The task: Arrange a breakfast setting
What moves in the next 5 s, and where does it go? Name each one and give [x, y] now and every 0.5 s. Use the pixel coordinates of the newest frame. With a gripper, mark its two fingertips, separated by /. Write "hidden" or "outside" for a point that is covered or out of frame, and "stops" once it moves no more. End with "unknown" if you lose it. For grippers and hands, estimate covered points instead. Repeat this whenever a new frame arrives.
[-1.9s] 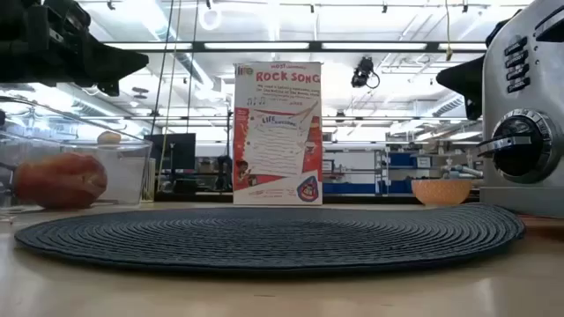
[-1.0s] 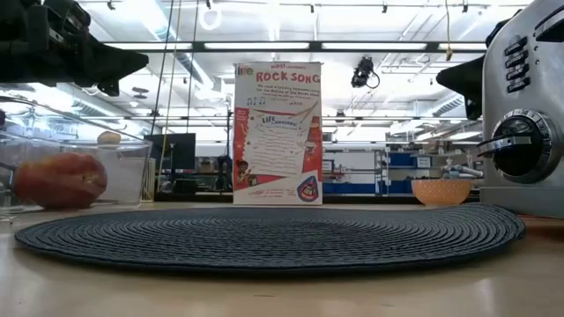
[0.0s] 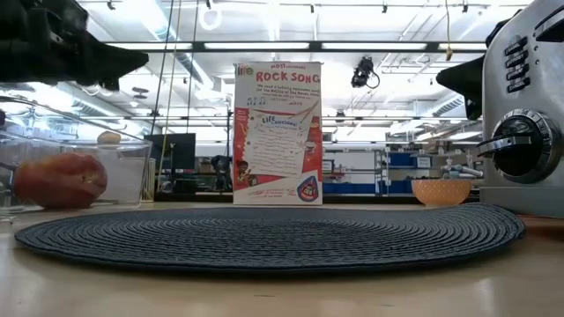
robot's left gripper: [150, 58]/[149, 57] [149, 52]/[149, 51] [147, 35]/[146, 33] [153, 29]/[152, 28] [183, 27]/[183, 26] outside outside outside [86, 16]/[79, 5] [96, 115]/[73, 106] [99, 155]/[74, 152]
robot's right gripper: [435, 77]/[433, 80] [435, 77]/[433, 79] [435, 77]/[433, 79] [434, 74]/[433, 77] [445, 20]/[443, 24] outside outside outside [332, 8]/[334, 22] outside/[341, 7] outside/[342, 4]

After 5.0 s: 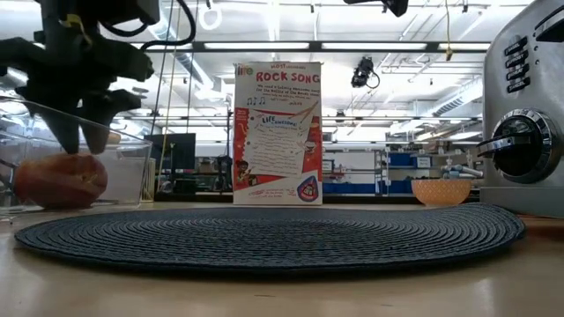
red-yellow apple: [69, 180] [63, 181] [58, 181] [54, 182] [46, 182] [45, 147] [90, 127] [203, 128] [219, 168] [216, 179] [209, 180]
robot's left gripper: [99, 155]/[74, 152] [110, 177]/[88, 176] [99, 177]/[78, 177] [109, 182]/[99, 183] [99, 193]/[95, 194] [85, 168]/[84, 168] [122, 87]/[121, 86] [247, 88]/[248, 87] [242, 148]/[242, 148] [239, 155]/[241, 155] [236, 151]/[240, 151]
robot's right gripper: outside/[342, 4] outside/[342, 4] outside/[343, 4] outside/[343, 1] outside outside outside outside/[388, 10] outside outside/[392, 0] outside/[387, 10]

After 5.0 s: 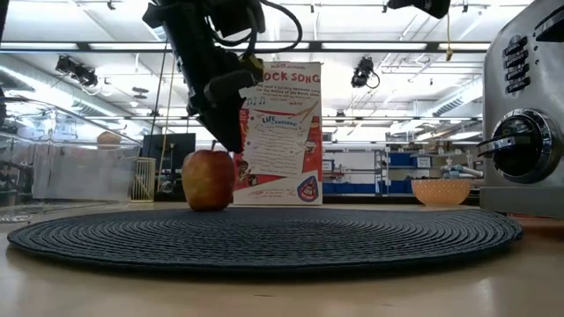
orange patterned bowl: [441, 192] [441, 192] [441, 192] [441, 192] [441, 192] [443, 188] [439, 176] [420, 157] [357, 158] [297, 170] [278, 179]
robot's left gripper: [236, 151]/[240, 151] [244, 102]/[247, 96] outside outside outside outside outside outside outside outside outside
robot's right gripper: outside/[387, 10] [386, 63]/[396, 72] [419, 139]/[429, 138] [436, 178]/[446, 172] [427, 187]/[440, 179] [435, 199]/[444, 196] [441, 196]/[444, 194] [408, 156]/[408, 156] [348, 101]/[348, 102] [307, 155]/[306, 155] [297, 179]/[292, 179]

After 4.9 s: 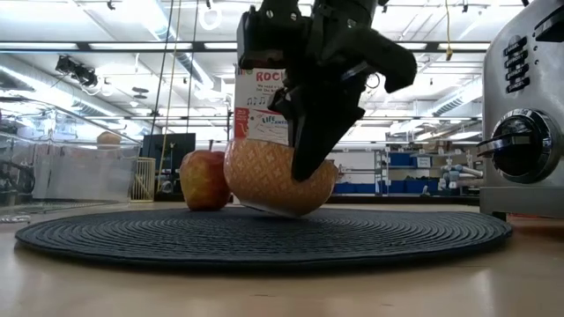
orange patterned bowl: [280, 177] [271, 187] stops
Life cereal box: [278, 134] [278, 134] [278, 134] [278, 134] [278, 134] [278, 134] [277, 132] [275, 95] [273, 58] [278, 33] [284, 15]
robot's left gripper: outside outside outside outside outside [256, 41]/[261, 31] [266, 76]/[269, 72] [263, 66]/[263, 66] outside outside outside
robot's right gripper: [298, 181]/[295, 181] [289, 138]/[283, 141] outside outside outside outside outside/[355, 1] [340, 22]/[341, 32] [334, 12]/[334, 29] [343, 9]/[342, 34] [339, 29]/[335, 57]

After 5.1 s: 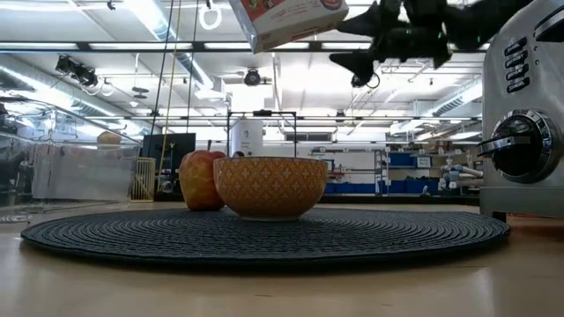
Life cereal box: [284, 15] [284, 15] [289, 9] [293, 8] [322, 12] [345, 21] [357, 29] [372, 29] [396, 24] [436, 16] [434, 18]
robot's right gripper: [334, 28]/[328, 57] [315, 4]/[307, 35] outside outside outside [383, 3]/[366, 22] [402, 27]/[383, 44] [413, 20]/[393, 40] outside/[405, 21] outside outside

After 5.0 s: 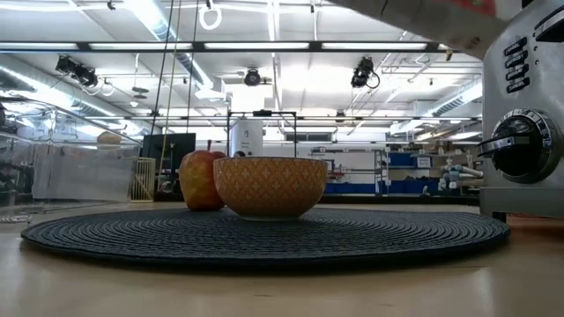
Life cereal box: [434, 18] [405, 28] [392, 39] [388, 41] [388, 44] [382, 44] [377, 44] [376, 48] [376, 52] [373, 57] [365, 64]
robot's left gripper: outside outside [256, 2]/outside [248, 37]/[251, 21] [259, 34]/[262, 17] [263, 32]/[265, 15] [258, 36]/[261, 20] [258, 37]/[261, 20] [255, 40]/[258, 22] stops
robot's right gripper: outside outside/[478, 19] [479, 7]/[456, 28] [473, 8]/[447, 25] [480, 11]/[450, 26] [477, 12]/[446, 24] [471, 9]/[440, 20] [469, 24]/[437, 33] [460, 23]/[429, 32] [461, 28]/[430, 36] [452, 34]/[421, 40]

